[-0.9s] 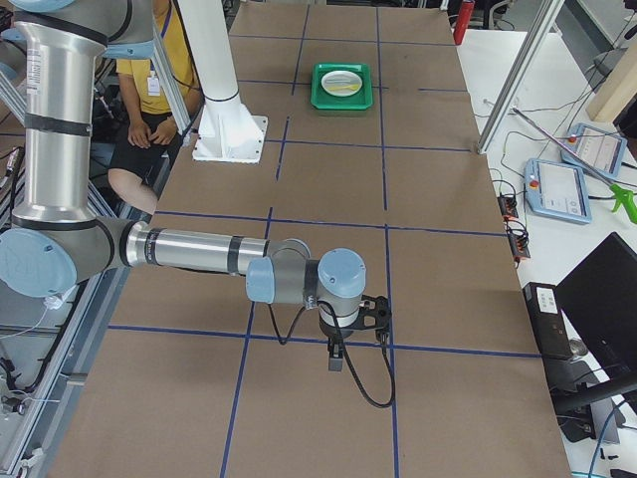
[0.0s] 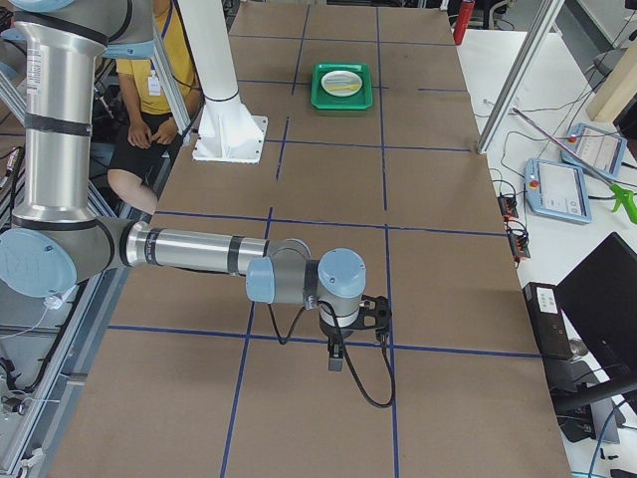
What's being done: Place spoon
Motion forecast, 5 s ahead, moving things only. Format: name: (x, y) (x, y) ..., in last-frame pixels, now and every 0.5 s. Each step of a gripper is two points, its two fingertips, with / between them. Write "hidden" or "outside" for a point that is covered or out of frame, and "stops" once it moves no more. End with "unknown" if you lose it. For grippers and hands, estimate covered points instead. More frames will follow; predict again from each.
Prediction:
right gripper: outside (355, 13)/(355, 11) (352, 42)/(352, 39) (348, 75)/(348, 72) (345, 86)/(345, 83) (343, 92)/(343, 89) (343, 92)/(343, 89) (343, 91)/(343, 89) (346, 88)/(346, 86) (347, 91)/(347, 88) (347, 96)/(347, 94)

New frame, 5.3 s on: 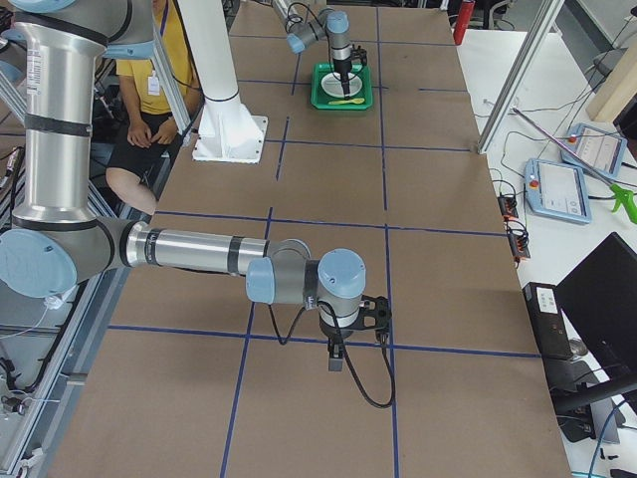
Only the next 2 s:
right gripper: (346, 100)/(346, 97) (357, 62)/(357, 59) (368, 25)/(368, 22) outside outside

